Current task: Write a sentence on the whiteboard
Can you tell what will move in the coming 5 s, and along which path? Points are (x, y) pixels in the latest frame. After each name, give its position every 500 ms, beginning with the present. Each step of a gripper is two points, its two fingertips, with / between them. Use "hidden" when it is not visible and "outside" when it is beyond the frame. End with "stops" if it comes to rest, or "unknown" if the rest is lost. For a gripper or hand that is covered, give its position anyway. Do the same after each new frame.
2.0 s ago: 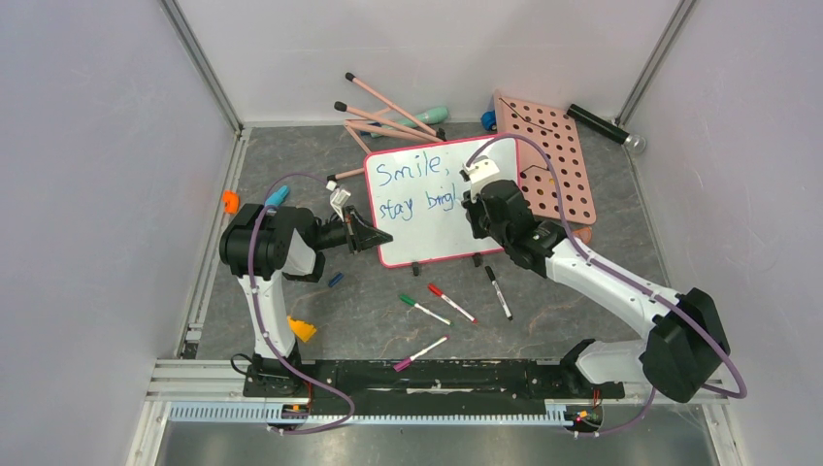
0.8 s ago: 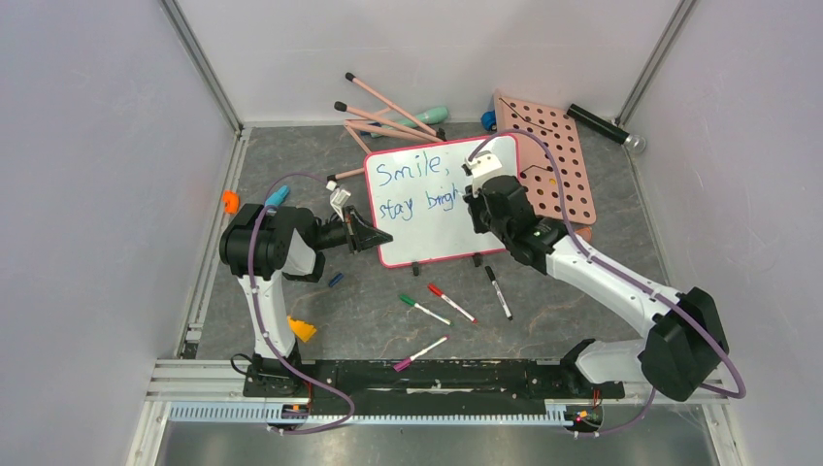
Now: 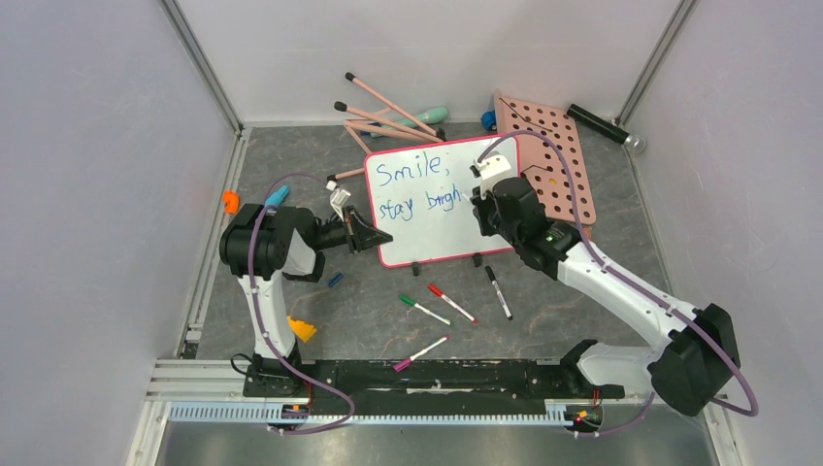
white marker with blue ink: (476, 202) (473, 198) (474, 197) (477, 193) (476, 194) (475, 197) (479, 202) (489, 200) (494, 203) (498, 207) (501, 209)
robot's left gripper: (391, 236)/(391, 236) (391, 236)/(391, 236) (391, 236)/(391, 236) (391, 236)/(391, 236) (391, 236)/(391, 236) (391, 236)/(391, 236) (391, 236)/(391, 236) (390, 235)/(391, 237) (386, 238)/(390, 247) (376, 232)/(388, 246) (369, 227)/(383, 243)
robot's right gripper: (478, 209)/(480, 208) (476, 205)/(478, 204) (480, 205)/(482, 204) (482, 201)/(484, 200) (478, 197)/(480, 196) (480, 207)/(482, 206) (484, 213)/(486, 212) (490, 203)/(493, 202) (497, 208)/(499, 208) (501, 210)/(503, 209) (503, 213)/(505, 212)

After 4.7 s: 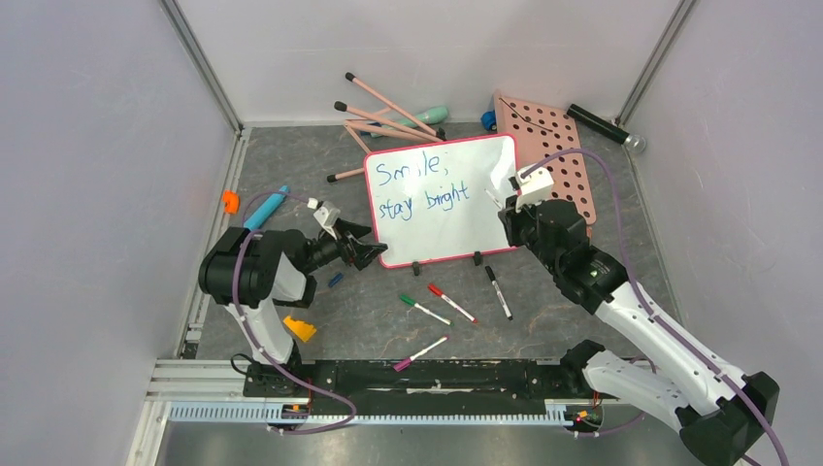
white marker with blue ink: (500, 209) (501, 209) (502, 210) (503, 211) (503, 211) (498, 211) (490, 211) (487, 208) (484, 203) (489, 202) (491, 206)
robot's left gripper: (372, 228)/(386, 245) (368, 222)/(381, 238) (358, 221)/(372, 238) (332, 216)/(359, 229) (323, 233)/(352, 240) (300, 245)/(331, 240) (291, 250)/(323, 241) (291, 250)/(322, 241) (289, 250)/(321, 241) (288, 251)/(319, 240) (301, 267)/(330, 255)

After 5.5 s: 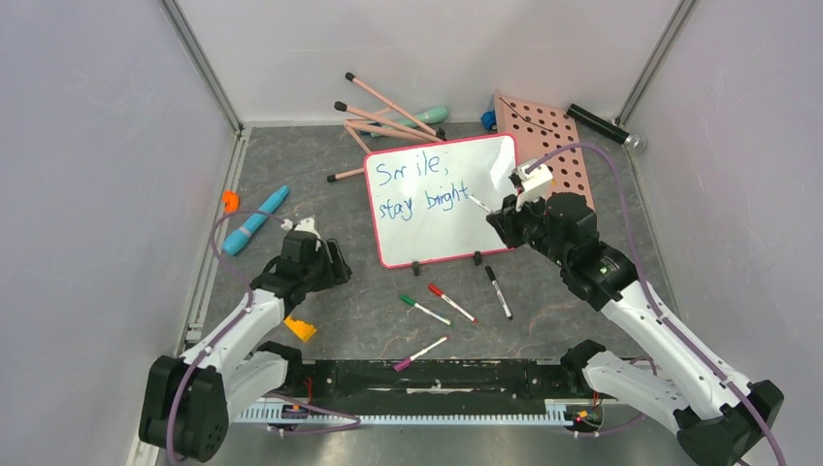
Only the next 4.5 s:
white marker with blue ink: (486, 210) (482, 212) (482, 212) (483, 212) (477, 223) (464, 241) (452, 260) (429, 273) (406, 276) (393, 270)
small blue marker cap: hidden hidden hidden hidden (343, 276) (349, 269) (355, 263) (352, 249) stops
robot's left gripper: (326, 278)/(349, 272) (327, 282)/(350, 276) (332, 279)/(345, 276) (332, 281)/(344, 278) (339, 275)/(343, 274) (344, 258)/(344, 258) (352, 256)/(352, 256) (346, 238)/(346, 238) (347, 240)/(347, 240) (349, 245)/(349, 245)
robot's right gripper: (490, 215)/(492, 214) (486, 218)/(488, 217) (487, 219)/(488, 218) (487, 219)/(489, 218) (489, 219)/(491, 218) (487, 229)/(489, 228) (457, 265)/(459, 264) (426, 285)/(427, 284) (405, 280)/(406, 279) (394, 274)/(395, 273)

